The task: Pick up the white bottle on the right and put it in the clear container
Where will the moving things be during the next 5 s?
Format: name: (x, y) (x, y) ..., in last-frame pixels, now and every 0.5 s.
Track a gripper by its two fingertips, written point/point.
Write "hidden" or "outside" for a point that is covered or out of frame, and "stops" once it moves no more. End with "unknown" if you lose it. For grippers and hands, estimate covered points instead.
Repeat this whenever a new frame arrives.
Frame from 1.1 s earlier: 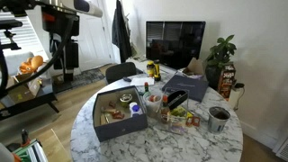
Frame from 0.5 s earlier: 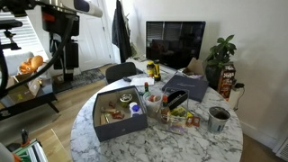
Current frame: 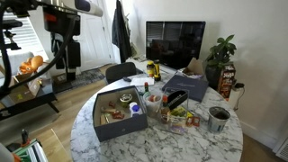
white bottle with blue cap: (136, 118) (136, 118) (136, 118) (136, 118) (136, 118) (136, 118) (136, 118) (136, 118) (137, 119) (137, 116) (136, 104)
gripper: (72, 80)/(62, 70) (96, 82)/(86, 75) (98, 83)/(88, 76) (98, 83)/(88, 76) (109, 83)/(101, 74) (124, 103)/(120, 93) (125, 104)/(123, 95) (133, 109)/(136, 98) (132, 113)/(137, 105) (134, 114)/(136, 110) (132, 100)/(134, 95)

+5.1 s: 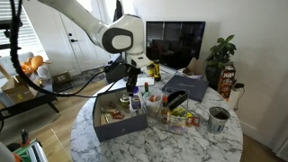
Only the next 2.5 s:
white bottle with blue cap: (136, 102) (146, 86) (170, 96) (173, 103) (171, 106) (170, 108)
gripper: (132, 96)/(134, 92) (140, 81)/(142, 76) (162, 93)/(165, 87) (167, 98)/(170, 92) (164, 100)/(167, 95) (165, 104)/(167, 100)

